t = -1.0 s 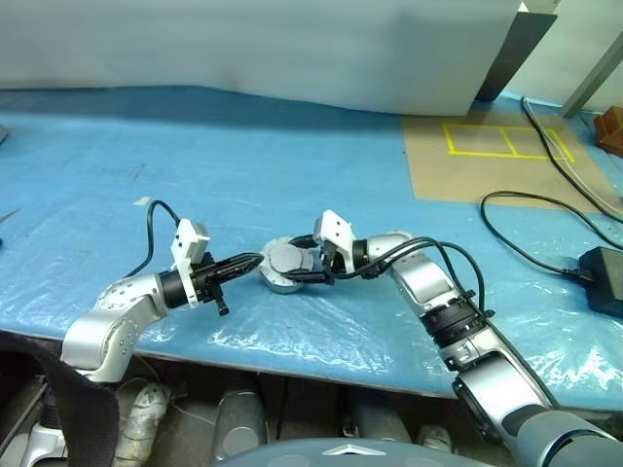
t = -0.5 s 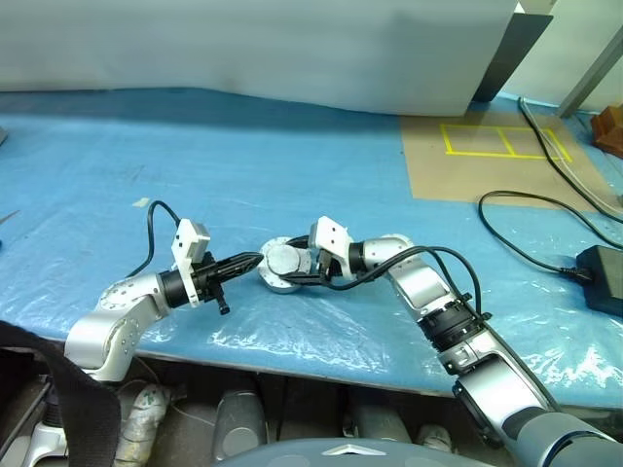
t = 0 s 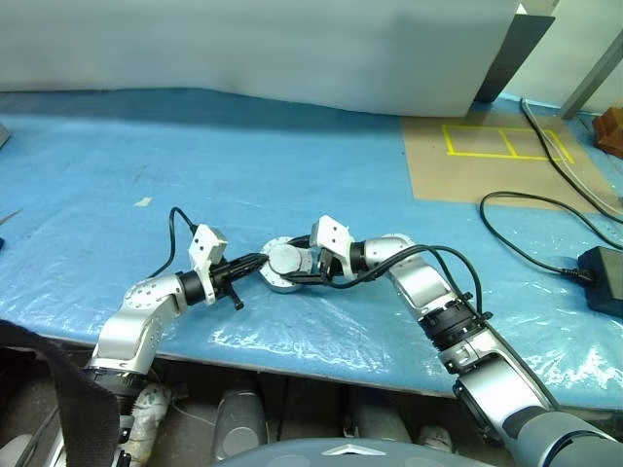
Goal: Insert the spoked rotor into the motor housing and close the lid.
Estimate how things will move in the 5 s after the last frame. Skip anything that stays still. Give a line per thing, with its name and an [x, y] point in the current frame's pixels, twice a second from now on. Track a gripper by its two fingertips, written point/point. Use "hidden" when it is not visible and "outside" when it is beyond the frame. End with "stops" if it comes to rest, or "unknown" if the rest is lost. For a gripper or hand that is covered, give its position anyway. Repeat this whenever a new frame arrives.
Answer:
round silver motor housing with lid: [286, 265] [289, 264] [292, 261] [291, 261] [292, 261] [292, 258] [288, 254] [287, 212] [289, 209] stops
left gripper: [267, 255]/[269, 258] [270, 254]/[272, 257] [272, 254]/[274, 257] [272, 253]/[274, 256] [273, 253]/[274, 256] [273, 254]/[274, 257] [270, 243]/[272, 246] [252, 239]/[250, 246] [261, 236]/[257, 245] [290, 213]/[283, 226] [309, 198]/[302, 213]
right gripper: [281, 276]/[286, 242] [285, 276]/[291, 236] [289, 273]/[295, 243] [291, 273]/[296, 262] [293, 270]/[298, 277] [307, 263]/[311, 270] [303, 258]/[307, 267] [310, 216]/[314, 227] [312, 213]/[317, 224] stops

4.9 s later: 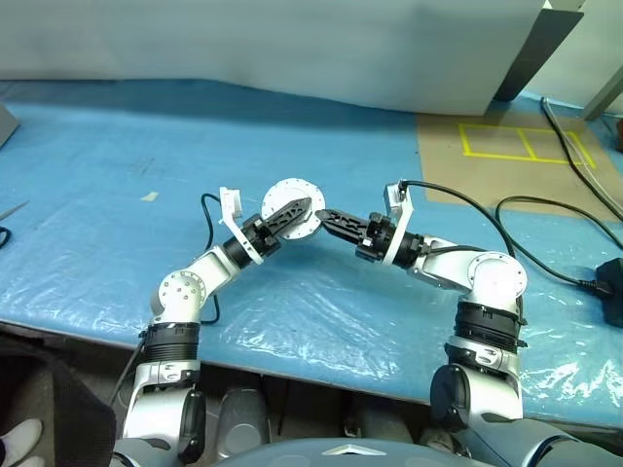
round silver motor housing with lid: [293, 209] [288, 210] [276, 197] [247, 180] [183, 202] [170, 202] [170, 214] [173, 220] stops
left gripper: [311, 198]/[304, 213] [301, 197]/[295, 211] [286, 183]/[281, 198] [254, 164]/[252, 180] [194, 190]/[192, 207] [182, 188]/[181, 205] [188, 222]/[185, 237] [222, 250]/[215, 263] [268, 219]/[287, 234] [283, 198]/[306, 212] [278, 201]/[301, 216]
right gripper: [315, 212]/[320, 224] [309, 214]/[314, 225] [308, 209]/[312, 219] [307, 204]/[311, 215] [306, 208]/[311, 216] [305, 217]/[310, 224] [305, 221]/[310, 227] [305, 223]/[311, 230] [349, 217]/[365, 217] [374, 223]/[397, 219] [362, 223]/[399, 213]

